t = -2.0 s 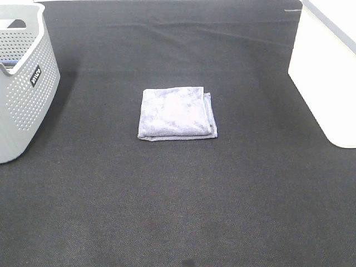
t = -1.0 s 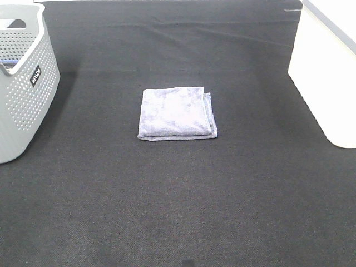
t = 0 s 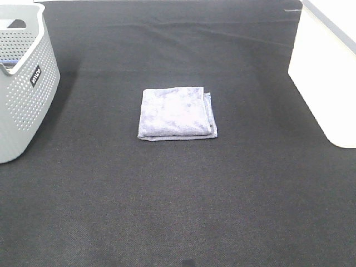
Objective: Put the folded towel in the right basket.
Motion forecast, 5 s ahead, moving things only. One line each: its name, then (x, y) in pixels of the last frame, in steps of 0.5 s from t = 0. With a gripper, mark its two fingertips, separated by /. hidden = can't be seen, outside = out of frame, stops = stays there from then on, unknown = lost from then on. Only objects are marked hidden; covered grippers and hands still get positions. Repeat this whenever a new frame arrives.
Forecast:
black robot gripper: outside outside outside outside outside outside outside outside outside (216, 71)/(244, 74) (207, 86)/(233, 92)

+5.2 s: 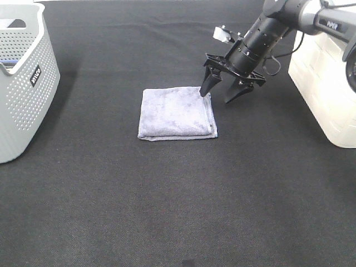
folded lavender towel: (177, 113) (177, 113) (177, 113) (177, 113) (203, 84) (249, 23) (324, 2) hidden hidden hidden hidden
black robot gripper: (202, 96)/(226, 102) (206, 100)/(229, 107) (198, 104)/(220, 111) (200, 111)/(204, 113) (209, 61)/(211, 63) outside outside outside outside outside outside

